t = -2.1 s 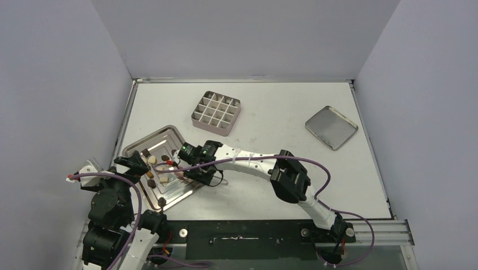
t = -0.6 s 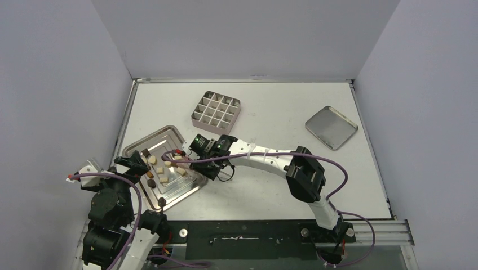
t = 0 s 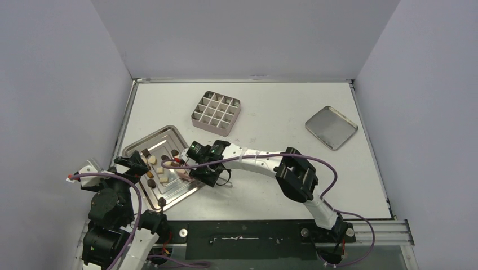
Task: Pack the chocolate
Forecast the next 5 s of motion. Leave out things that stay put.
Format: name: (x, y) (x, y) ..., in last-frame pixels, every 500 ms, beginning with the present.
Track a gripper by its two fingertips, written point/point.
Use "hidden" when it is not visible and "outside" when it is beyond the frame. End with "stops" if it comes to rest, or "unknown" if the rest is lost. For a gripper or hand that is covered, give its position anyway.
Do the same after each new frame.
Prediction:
pink-tipped tongs: (203, 178) (200, 178) (201, 176) (203, 168) (215, 152) (242, 123) (244, 119) (246, 116) (246, 113) (241, 121) (218, 144)
white chocolate piece: (181, 172) (180, 172) (180, 169) (180, 159) (194, 141) (226, 108) (232, 105) (236, 102) (237, 103) hidden hidden
left gripper: (116, 160)/(137, 151) (116, 160)/(137, 151) (116, 160)/(137, 151) (116, 160)/(137, 151) (116, 160)/(137, 151) (116, 160)/(137, 151) (116, 160)/(137, 151) (116, 160)/(137, 151) (116, 160)/(137, 151) (117, 158)/(138, 151) (140, 141)/(159, 142)
right gripper: (190, 177)/(193, 170) (188, 176)/(190, 169) (188, 174)/(191, 168) (190, 167)/(194, 160) (204, 149)/(208, 143) (233, 117)/(239, 112) (236, 113)/(242, 109) (239, 110)/(245, 106) (238, 107)/(244, 103) (231, 115)/(237, 110) (210, 141)/(215, 135)

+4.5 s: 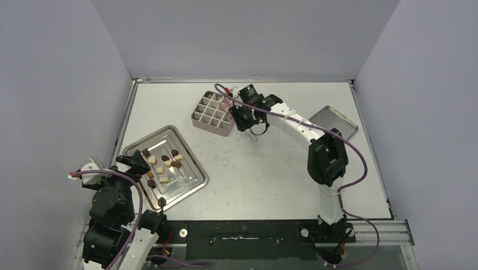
pink-tipped tongs: (240, 121) (218, 144) (204, 160) (207, 161) (203, 163) (199, 164) (197, 165) (195, 165) (199, 159) (203, 153) (207, 148)
brown chocolate piece: (176, 164) (176, 164) (176, 164) (176, 164) (176, 164) (176, 164) (177, 164) (177, 164) (180, 163) (183, 162) (185, 161)
left gripper: (117, 158)/(138, 151) (140, 140)/(159, 142) (159, 128)/(177, 138) (161, 131)/(178, 140) (140, 140)/(158, 141) (121, 150)/(142, 143) (123, 149)/(143, 143) stops
right gripper: (231, 115)/(237, 110) (209, 141)/(215, 135) (198, 160)/(202, 153) (202, 163)/(204, 155) (196, 163)/(199, 155) (192, 163)/(195, 156) (189, 164)/(192, 157) (187, 164)/(190, 157) (192, 159)/(195, 152) (197, 153)/(200, 147) (201, 148)/(205, 141)

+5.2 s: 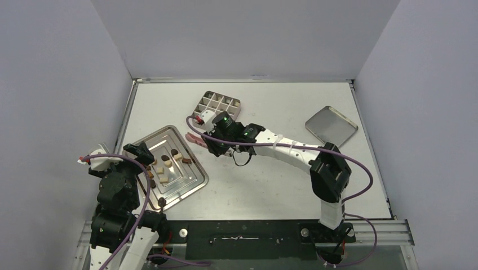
pink-tipped tongs: (209, 145) (207, 153) (205, 160) (205, 163) (219, 143) (239, 122) (244, 118) (238, 122) (227, 128) (206, 152) (197, 160)
brown chocolate piece: (187, 160) (187, 161) (187, 161) (187, 162) (202, 136) (224, 112) (231, 108) (232, 110) hidden (232, 110) (232, 110)
right gripper: (204, 145)/(207, 139) (201, 153)/(203, 147) (197, 161)/(200, 154) (197, 164)/(199, 157) (212, 143)/(216, 136) (232, 121)/(237, 116) (236, 117)/(241, 112) (230, 121)/(235, 115) (220, 128)/(224, 121) (197, 152)/(201, 145) (189, 160)/(192, 153)

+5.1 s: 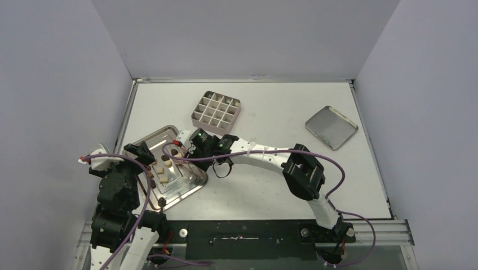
pink-tipped tongs: (196, 160) (195, 161) (195, 162) (198, 162) (199, 161) (209, 144) (226, 122) (239, 115) stops
cream rectangular chocolate: (178, 157) (178, 157) (178, 157) (179, 157) (180, 156) (189, 135) (207, 109) (222, 105) stops
right gripper: (187, 160)/(190, 154) (186, 161)/(189, 154) (186, 162)/(189, 155) (189, 163)/(192, 156) (190, 162)/(193, 155) (202, 145)/(206, 138) (221, 122)/(225, 116) (232, 115)/(237, 109) stops

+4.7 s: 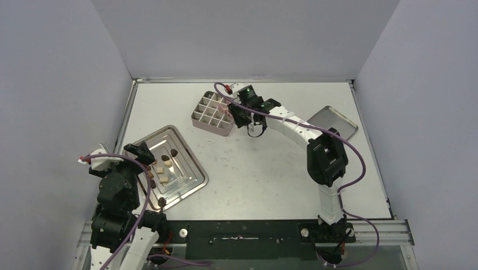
pink-tipped tongs: (237, 117) (237, 116) (238, 114) (218, 133) (196, 154) (190, 162) (185, 168) (191, 162) (198, 153) (204, 145) (194, 163)
left gripper: (125, 147)/(143, 142) (125, 147)/(143, 142) (125, 147)/(143, 142) (124, 147)/(143, 142) (124, 148)/(143, 142) (123, 148)/(142, 142) (123, 148)/(140, 142) (121, 149)/(140, 143) (120, 150)/(138, 144) (119, 150)/(137, 144) (116, 151)/(134, 145)
right gripper: (229, 116)/(234, 110) (230, 114)/(235, 108) (231, 112)/(235, 106) (210, 132)/(214, 126) (187, 154)/(191, 147) (180, 161)/(184, 154) (176, 167)/(179, 160) (181, 161)/(185, 155) (189, 153)/(193, 146) (196, 144)/(200, 138) (184, 163)/(188, 156)

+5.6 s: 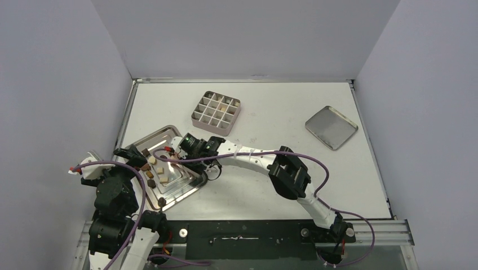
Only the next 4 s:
pink-tipped tongs: (189, 163) (191, 163) (211, 137) (225, 116) (226, 112) (228, 114) (209, 132) (198, 150) (192, 169)
cream round chocolate: (171, 158) (173, 157) (192, 127) (210, 104) (214, 102) stops
left gripper: (115, 151)/(133, 145) (115, 151)/(133, 145) (115, 151)/(133, 145) (115, 151)/(133, 145) (115, 151)/(133, 145) (115, 151)/(133, 145) (115, 153)/(135, 146) (112, 153)/(131, 144) (107, 151)/(125, 139)
right gripper: (180, 163)/(184, 156) (182, 163)/(186, 156) (202, 136)/(206, 130) (218, 113)/(223, 108) (219, 109)/(224, 104) (219, 110)/(224, 105) (201, 130)/(206, 124) (190, 150)/(194, 143) (184, 169)/(186, 162)

